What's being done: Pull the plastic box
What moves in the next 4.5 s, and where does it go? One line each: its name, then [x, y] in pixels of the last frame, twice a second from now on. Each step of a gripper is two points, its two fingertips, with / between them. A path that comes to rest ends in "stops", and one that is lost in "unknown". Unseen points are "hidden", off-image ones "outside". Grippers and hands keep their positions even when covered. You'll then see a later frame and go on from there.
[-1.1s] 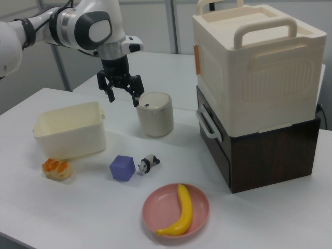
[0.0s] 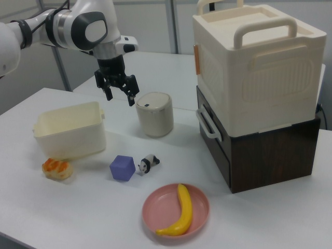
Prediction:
cream plastic box: [71, 131] [71, 131] [70, 130] [68, 129] [67, 127] [66, 127] [71, 130] [77, 134] [80, 136] [80, 136]
black robot gripper: [109, 100]/[132, 105] [88, 107]/[109, 113] [69, 114]/[90, 118] [64, 119]/[87, 119] [59, 123]/[84, 120] [64, 123]/[88, 116] [73, 128]/[96, 118] [82, 136]/[105, 124] [81, 137]/[105, 126] [76, 133]/[100, 124]

